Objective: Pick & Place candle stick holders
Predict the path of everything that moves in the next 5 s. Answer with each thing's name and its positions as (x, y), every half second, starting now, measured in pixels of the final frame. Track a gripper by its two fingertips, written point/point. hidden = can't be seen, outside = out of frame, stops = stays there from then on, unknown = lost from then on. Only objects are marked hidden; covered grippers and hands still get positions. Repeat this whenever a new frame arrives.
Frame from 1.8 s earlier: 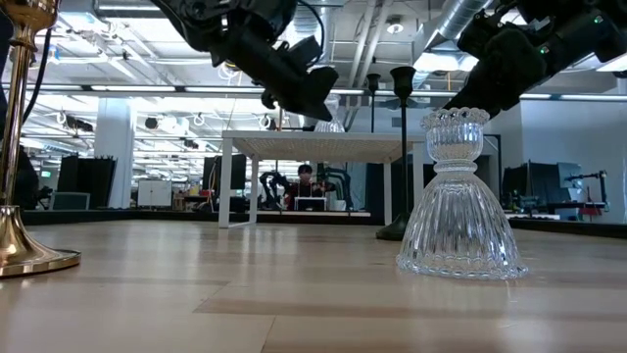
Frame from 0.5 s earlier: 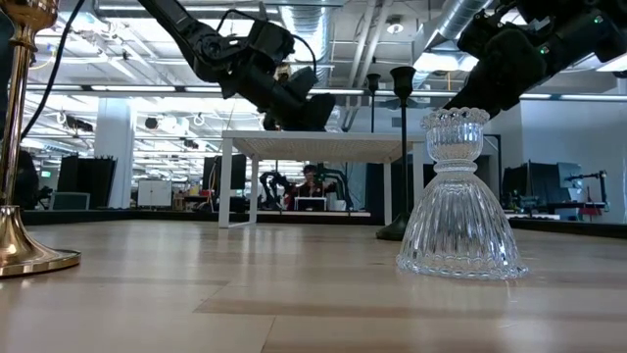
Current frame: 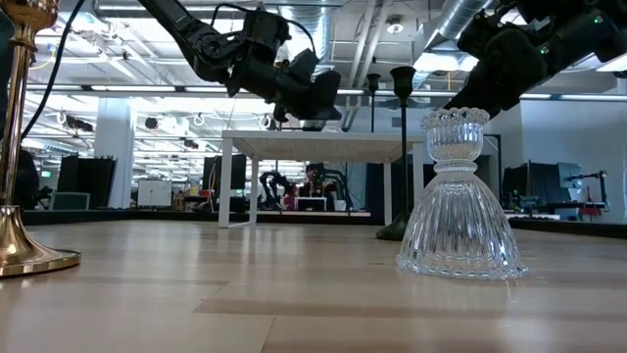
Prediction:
robot's left gripper: (339, 117)/(339, 117) (336, 114)/(336, 114) (336, 130)/(336, 130) (337, 81)/(337, 81) (262, 81)/(262, 81) (207, 92)/(207, 92) (206, 85)/(206, 85) stops
robot's right gripper: (433, 123)/(433, 123) (433, 123)/(433, 123) (433, 123)/(433, 123) (436, 127)/(436, 127) (435, 127)/(435, 127) (417, 88)/(417, 88) (371, 107)/(371, 107) (337, 123)/(337, 123) (330, 124)/(330, 124) (334, 118)/(334, 118) (330, 113)/(330, 113)

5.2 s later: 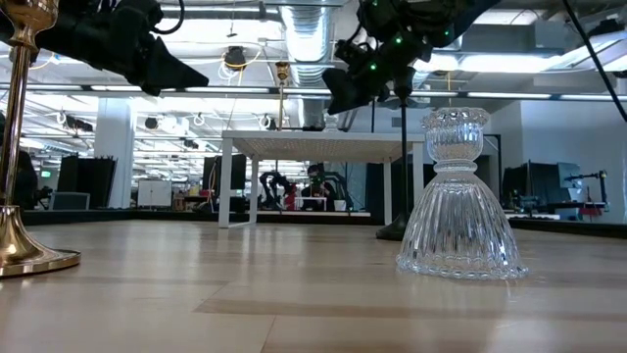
tall black candlestick holder: (404, 157) (404, 157) (404, 157) (404, 157) (404, 157) (404, 157) (404, 157) (389, 110) (370, 52) (379, 71) (377, 81)
robot's right gripper: (329, 112)/(329, 112) (333, 123)/(333, 123) (358, 93)/(358, 93) (415, 91)/(415, 91) (437, 128)/(437, 128) (411, 145)/(409, 153) (392, 137)/(391, 144) (377, 102)/(377, 103) (361, 30)/(361, 31) (374, 62)/(374, 62) (371, 72)/(371, 72)

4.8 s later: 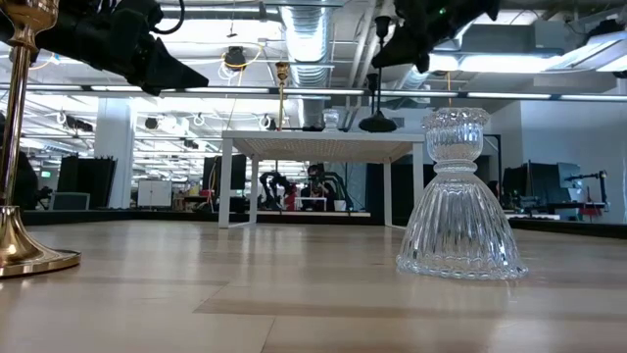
tall black candlestick holder: (380, 76) (373, 87) (378, 86) stops
robot's left gripper: (207, 84)/(207, 84) (207, 84)/(207, 84) (207, 84)/(207, 84) (207, 84)/(207, 84) (207, 84)/(207, 84) (207, 84)/(207, 84) (207, 84)/(207, 84) (207, 84)/(207, 84) (208, 93)/(208, 93) (208, 100)/(208, 100) (208, 99)/(207, 98)
robot's right gripper: (372, 65)/(372, 65) (365, 85)/(365, 85) (371, 82)/(371, 82) (372, 83)/(373, 86) (375, 73)/(379, 81) (418, 24)/(420, 35) (458, 13)/(454, 25) (447, 42)/(443, 48) (454, 66)/(454, 66) (476, 116)/(476, 116) (492, 141)/(492, 141)

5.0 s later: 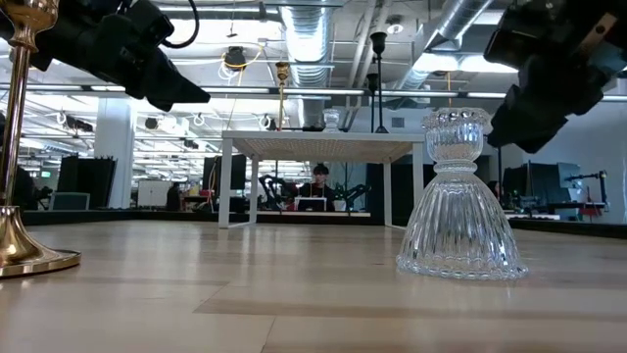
clear ribbed glass candle holder: (458, 196) (458, 196) (458, 196) (458, 196) (458, 196) (458, 196) (451, 172) (429, 133) (373, 102) (331, 79) (328, 76)
robot's right gripper: (492, 141)/(492, 141) (472, 149)/(472, 149) (494, 153)/(494, 153) (478, 199)/(473, 202) (491, 178)/(443, 205) (484, 130)/(423, 178) (446, 146)/(427, 166) (401, 90)/(392, 109) (316, 39)/(322, 50) (324, 60)/(332, 66) (323, 58)/(331, 65)

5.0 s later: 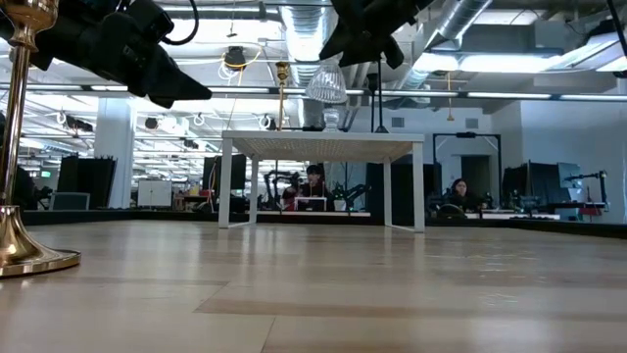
clear ribbed glass candle holder: (328, 76) (323, 96) (330, 103) (322, 93) (311, 74) (299, 69) (298, 77) (298, 97) (296, 108) (291, 108) (286, 108)
robot's right gripper: (323, 58)/(331, 65) (316, 78)/(325, 83) (323, 85)/(331, 89) (320, 83)/(329, 88) (304, 47)/(313, 54) (286, 52)/(296, 58) (291, 59)/(303, 61) (289, 91)/(301, 93) (289, 102)/(303, 104) (279, 97)/(300, 100) (282, 66)/(298, 69)

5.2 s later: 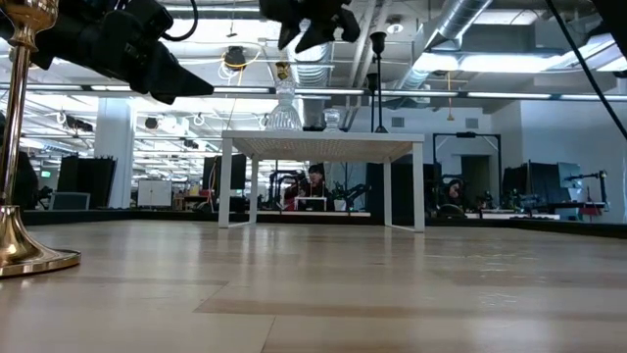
clear ribbed glass candle holder: (284, 108) (284, 108) (284, 108) (284, 108) (288, 109) (293, 111) (296, 112) (305, 114) (310, 115) (315, 116) (316, 116)
robot's left gripper: (211, 91)/(211, 91) (212, 91)/(211, 91) (212, 87)/(212, 87) (228, 68)/(228, 67) (276, 104)/(276, 104) (282, 112)/(282, 112) (284, 113)/(284, 113) (293, 116)/(293, 116) (308, 120)/(308, 120) (294, 118)/(294, 118) (302, 112)/(303, 112)
robot's right gripper: (281, 49)/(295, 52) (294, 15)/(295, 15) (352, 27)/(352, 27) (368, 33)/(368, 33) (398, 66)/(398, 66) (411, 60)/(411, 60) stops

